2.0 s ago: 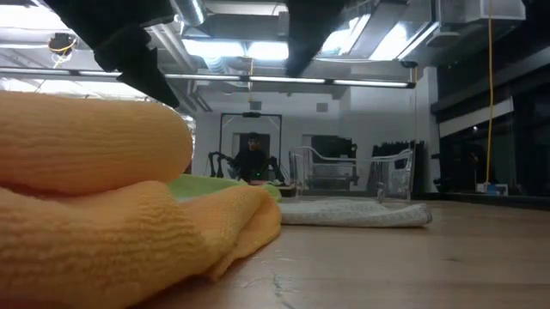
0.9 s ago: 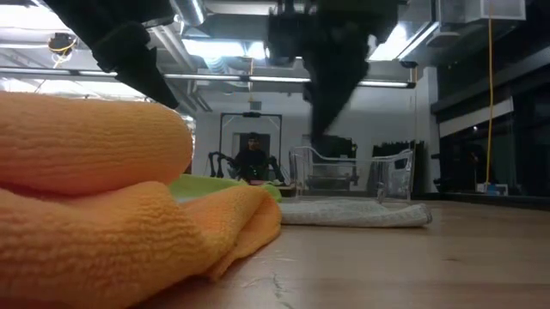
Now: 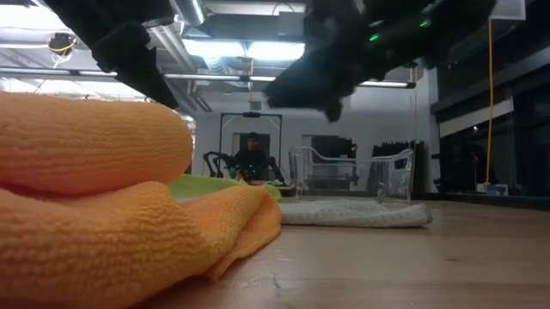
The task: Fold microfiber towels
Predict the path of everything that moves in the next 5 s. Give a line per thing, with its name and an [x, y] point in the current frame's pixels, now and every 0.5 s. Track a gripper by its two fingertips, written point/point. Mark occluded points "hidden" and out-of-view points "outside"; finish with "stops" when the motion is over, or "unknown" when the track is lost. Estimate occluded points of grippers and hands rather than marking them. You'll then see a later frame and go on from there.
green microfiber towel: [206, 188] [206, 188] [220, 188] [232, 191] [235, 192] [235, 192] [234, 192] [227, 193] [222, 194] [218, 194] [202, 190]
gray waffle-weave towel: [305, 212] [305, 212] [361, 211] [378, 211] stops
robot's left gripper: [175, 107]/[176, 108] [175, 107]/[176, 108] [175, 107]/[176, 108] [175, 107]/[176, 108] [175, 107]/[176, 108] [184, 101]/[183, 98] [184, 101]/[183, 98] [183, 101]/[183, 99] [182, 102]/[181, 99] [178, 101]/[176, 99] [178, 101]/[176, 99]
robot's right gripper: [261, 96]/[264, 106] [262, 191]/[268, 193] [392, 224]/[391, 219] [453, 189]/[450, 181] [296, 129]/[304, 130] [261, 168]/[269, 170] [233, 195]/[241, 198] [183, 194]/[192, 197] [170, 151]/[177, 156] [207, 203]/[215, 202] [194, 196]/[195, 196]

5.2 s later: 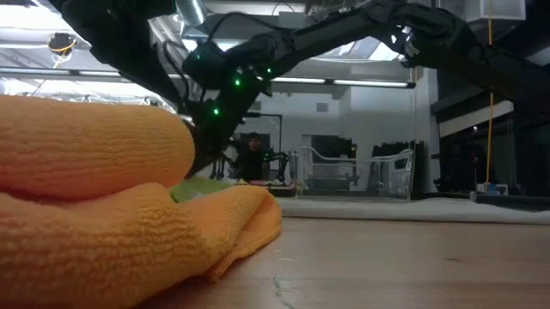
green microfiber towel: [194, 188] [179, 174] [159, 175] [150, 178] stops
gray waffle-weave towel: [378, 209] [378, 209] [378, 209] [378, 209] [378, 209] [378, 209] [378, 209] [378, 209] [400, 209] stops
robot's left gripper: [178, 101]/[176, 99] [178, 101]/[176, 99] [178, 101]/[176, 99] [177, 102]/[176, 99] [174, 99]/[173, 95] [187, 88]/[188, 82] [197, 97]/[199, 92] [201, 100]/[204, 96] [201, 100]/[204, 96] [199, 102]/[201, 99] [198, 103]/[200, 100]
robot's right gripper: [187, 174]/[187, 174] [170, 125]/[170, 125] [162, 112]/[166, 112] [194, 79]/[204, 82] [307, 51]/[309, 56] [445, 52]/[439, 54] [532, 135]/[531, 132] [511, 210]/[519, 207] [539, 211]/[547, 203] [427, 140]/[434, 146] [294, 133]/[302, 140]

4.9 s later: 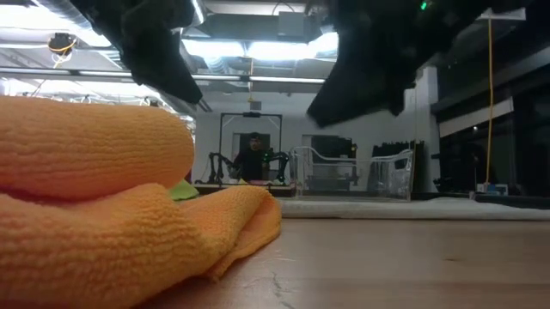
orange microfiber towel: [107, 204] [107, 204] [107, 204] [107, 204] [129, 209] [136, 215] [77, 194] [73, 190] [69, 186] stops
robot's left gripper: [198, 103]/[200, 100] [225, 112]/[223, 109] [253, 163]/[252, 162] [230, 148]/[229, 145] [187, 80]/[184, 75] [180, 68]/[176, 62] [176, 64]/[171, 56] [176, 65]/[171, 58] [179, 65]/[175, 59] [218, 65]/[213, 56] [263, 127]/[262, 120]
robot's right gripper: [307, 118]/[315, 126] [245, 128]/[251, 131] [277, 160]/[284, 160] [273, 169]/[280, 170] [246, 149]/[238, 173] [114, 201]/[132, 222] outside/[23, 218] [48, 104]/[67, 122] [350, 102]/[341, 108] [477, 102]/[465, 99] [508, 150]/[507, 150]

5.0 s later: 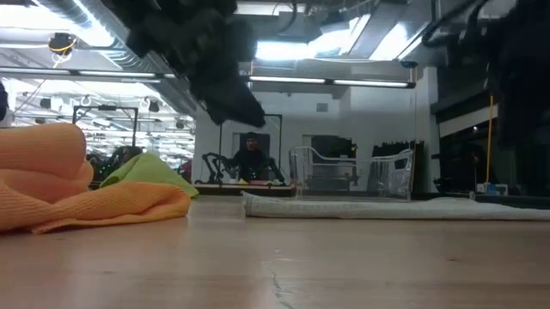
gray waffle-weave towel: [400, 209] [399, 209] [390, 210] [367, 211] [345, 213] [352, 217] [402, 226] [465, 235] stops
robot's left gripper: [263, 127]/[262, 120] [284, 192]/[286, 188] [290, 216]/[292, 211] [313, 187]/[314, 177] [213, 128]/[207, 121] [194, 83]/[190, 77] [202, 89]/[199, 85] [218, 81]/[217, 76] [225, 76]/[224, 70] [237, 68]/[236, 62] [253, 34]/[249, 21]
robot's right gripper: [508, 150]/[507, 150] [490, 206]/[490, 206] [444, 212]/[444, 212] [382, 201]/[382, 201] [318, 144]/[318, 144] [262, 218]/[263, 218] [485, 288]/[483, 287] outside outside outside outside

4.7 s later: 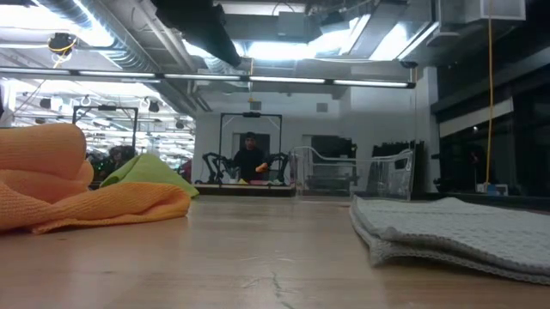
robot's left gripper: [238, 63]/[234, 59] [274, 15]/outside outside outside [328, 10]/outside outside [397, 64]/[397, 41] [377, 105]/[365, 91] [414, 198]/[416, 216] [396, 257]/[388, 291] [394, 269]/[390, 304]

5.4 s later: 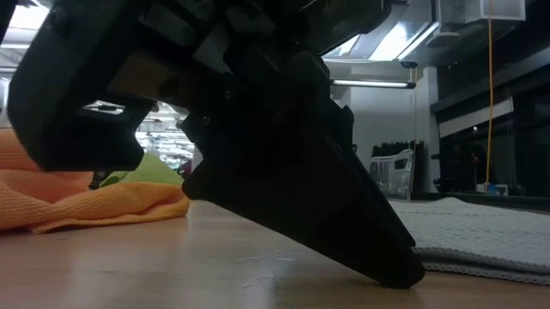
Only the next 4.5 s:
gray waffle-weave towel: [466, 235] [466, 235] [466, 235] [466, 234] [462, 229] [457, 206] [461, 169] [461, 163] [457, 169] [452, 177]
robot's left gripper: [388, 275]/[386, 307] [389, 275]/[389, 287] [389, 279]/[389, 279] [389, 276]/[389, 276] [374, 238]/[374, 238] [383, 167]/[383, 167] [380, 85]/[380, 85] [375, 104]/[375, 104] [368, 124]/[368, 124] [369, 132]/[369, 132]
robot's right gripper: outside outside outside outside outside outside outside outside [509, 127]/[509, 127] [487, 127]/[487, 127]

